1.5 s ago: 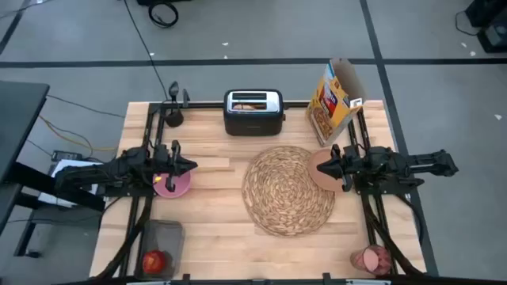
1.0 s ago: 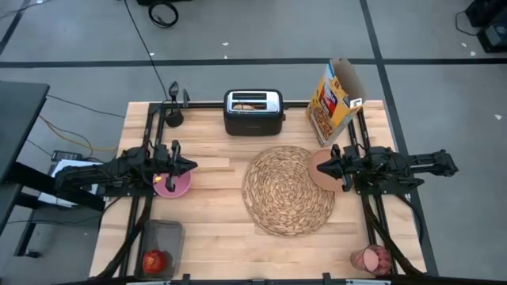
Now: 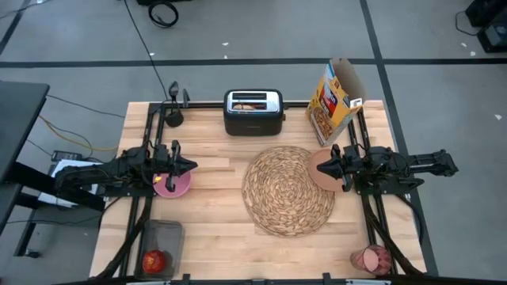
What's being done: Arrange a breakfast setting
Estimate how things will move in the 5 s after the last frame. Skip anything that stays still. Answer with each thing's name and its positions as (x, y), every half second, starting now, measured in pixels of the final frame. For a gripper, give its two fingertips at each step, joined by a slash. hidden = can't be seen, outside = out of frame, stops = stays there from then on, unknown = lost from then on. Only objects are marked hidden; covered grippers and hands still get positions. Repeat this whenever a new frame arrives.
round woven placemat: (288, 191) (288, 191) (288, 191) (288, 191) (288, 191) (288, 191) (287, 191) (283, 193) (281, 194) (279, 194) (275, 194)
peach plate: (330, 169) (330, 169) (330, 169) (330, 169) (330, 169) (330, 169) (329, 170) (326, 170) (324, 170) (323, 170) (320, 171)
robot's left gripper: (198, 165)/(198, 165) (198, 165)/(198, 166) (198, 165)/(198, 165) (197, 162)/(197, 163) (189, 149)/(189, 149) (188, 151)/(188, 151) (189, 147)/(189, 148) (183, 141)/(183, 141) (182, 137)/(181, 138) (183, 133)/(183, 134) (210, 137)/(210, 138)
robot's right gripper: (316, 168)/(316, 166) (316, 168)/(316, 166) (316, 168)/(316, 166) (328, 146)/(327, 145) (322, 143)/(321, 143) (280, 182)/(280, 182) (284, 180)/(284, 180) (279, 188)/(279, 188) (274, 182)/(274, 182) (274, 194)/(274, 194) (272, 181)/(272, 181)

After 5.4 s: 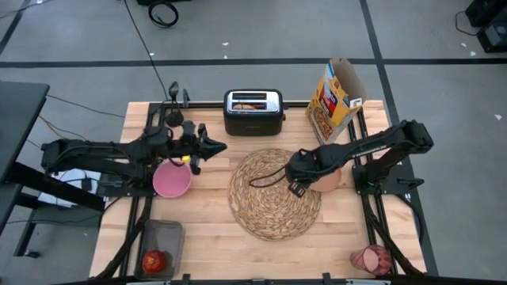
round woven placemat: (275, 194) (275, 194) (275, 194) (275, 194) (274, 194) (272, 193) (261, 186) (257, 183) (257, 183) (260, 185) (265, 186)
peach plate: (320, 171) (320, 171) (320, 171) (330, 173) (331, 177) (331, 180) (324, 179) (321, 178) (324, 178) (329, 179) (332, 179)
robot's left gripper: (228, 147)/(228, 148) (238, 185)/(238, 186) (233, 189)/(233, 189) (231, 188)/(231, 188) (229, 186)/(229, 187) (217, 183)/(217, 184) (203, 177)/(203, 178) (192, 183)/(192, 188) (190, 190)/(190, 195) (188, 189)/(189, 194) (174, 189)/(176, 196)
robot's right gripper: (301, 179)/(305, 175) (301, 183)/(306, 179) (301, 183)/(305, 180) (316, 187)/(316, 187) (324, 202)/(328, 195) (296, 211)/(297, 200) (275, 199)/(276, 189) (287, 184)/(292, 175) (300, 188)/(305, 180) (279, 198)/(282, 188) (283, 200)/(286, 190)

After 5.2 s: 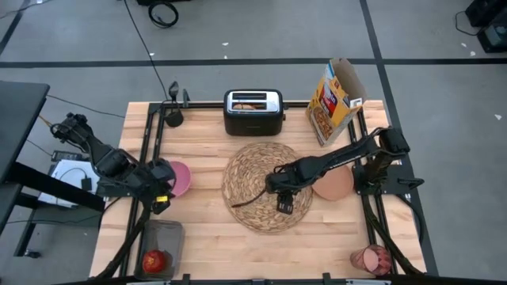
pink bowl: (172, 179) (172, 179) (172, 179) (176, 176) (179, 174) (230, 165) (261, 176) (261, 176) (264, 176) stops
robot's left gripper: (172, 189)/(175, 196) (174, 188)/(178, 195) (176, 188)/(182, 194) (182, 188)/(186, 195) (183, 193)/(183, 193) (230, 185)/(230, 185) (256, 192)/(256, 192) (257, 192)/(256, 193) (257, 188)/(256, 193) (252, 181)/(252, 189) (232, 174)/(235, 182)
robot's right gripper: (281, 201)/(283, 191) (274, 201)/(275, 191) (262, 192)/(263, 181) (260, 185)/(262, 175) (265, 176)/(266, 165) (289, 170)/(290, 158) (311, 189)/(314, 178) (307, 195)/(310, 184) (297, 206)/(300, 193) (303, 209)/(304, 197) (294, 209)/(293, 197)

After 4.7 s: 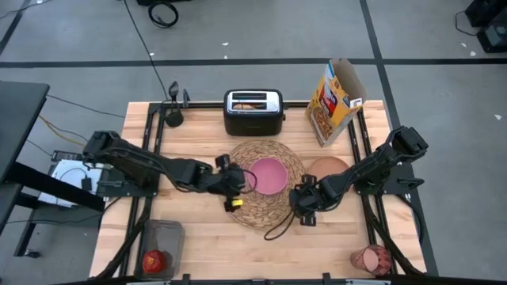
robot's left gripper: (242, 178)/(244, 186) (228, 174)/(231, 181) (224, 178)/(227, 185) (223, 179)/(227, 186) (222, 173)/(226, 180) (221, 164)/(225, 170) (231, 146)/(235, 153) (231, 131)/(236, 137) (232, 113)/(237, 119) (237, 110)/(241, 117) (230, 115)/(233, 122)
robot's right gripper: (298, 208)/(299, 196) (290, 212)/(289, 200) (298, 190)/(295, 178) (285, 171)/(282, 160) (283, 179)/(279, 168) (291, 159)/(289, 146) (314, 123)/(327, 105) (343, 124)/(357, 110) (344, 128)/(361, 119) (334, 117)/(353, 113) (325, 108)/(340, 105)

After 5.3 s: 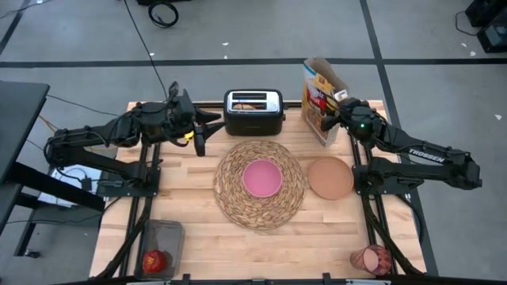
yellow cereal box: (324, 101) (322, 101) (323, 98) (316, 118) (315, 116) (314, 115) (309, 114) (304, 113) (306, 110) (304, 108) (301, 111)
robot's left gripper: (223, 117)/(226, 124) (222, 113)/(226, 119) (256, 117)/(262, 132) (284, 125)/(282, 139) (285, 119)/(286, 132) (285, 121)/(286, 133) (287, 123)/(284, 136) (286, 123)/(284, 133) (278, 115)/(276, 125) (276, 109)/(274, 120) (278, 113)/(277, 128)
robot's right gripper: (325, 104)/(336, 100) (328, 97)/(337, 93) (334, 88)/(339, 80) (326, 100)/(327, 92) (325, 100)/(325, 92) (329, 97)/(328, 88) (317, 92)/(316, 83) (316, 91)/(316, 82) (323, 102)/(321, 82) (306, 120)/(303, 105) (306, 114)/(305, 105)

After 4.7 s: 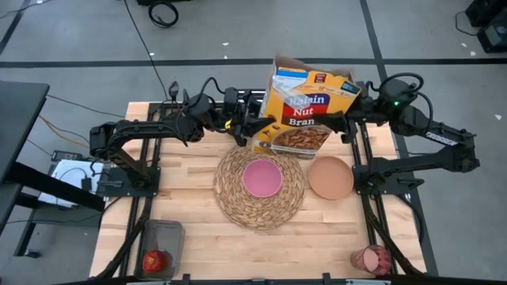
yellow cereal box: (303, 107) (300, 113) (300, 114) (300, 113) (301, 112) (297, 113) (291, 109) (261, 88) (225, 64) (222, 59) (226, 59)
robot's left gripper: (276, 109)/(274, 120) (279, 116)/(278, 132) (278, 120)/(277, 136) (277, 119)/(276, 132) (278, 121)/(276, 136) (281, 127)/(281, 143) (279, 128)/(279, 140) (250, 96)/(246, 111) (234, 77)/(232, 93) (241, 79)/(239, 94) (246, 81)/(244, 96)
robot's right gripper: (308, 117)/(305, 105) (306, 115)/(305, 106) (307, 113)/(305, 104) (306, 112)/(305, 103) (307, 111)/(306, 102) (302, 112)/(301, 103) (310, 106)/(308, 92) (330, 104)/(329, 82) (292, 108)/(293, 85) (281, 103)/(275, 80) (276, 98)/(271, 80)

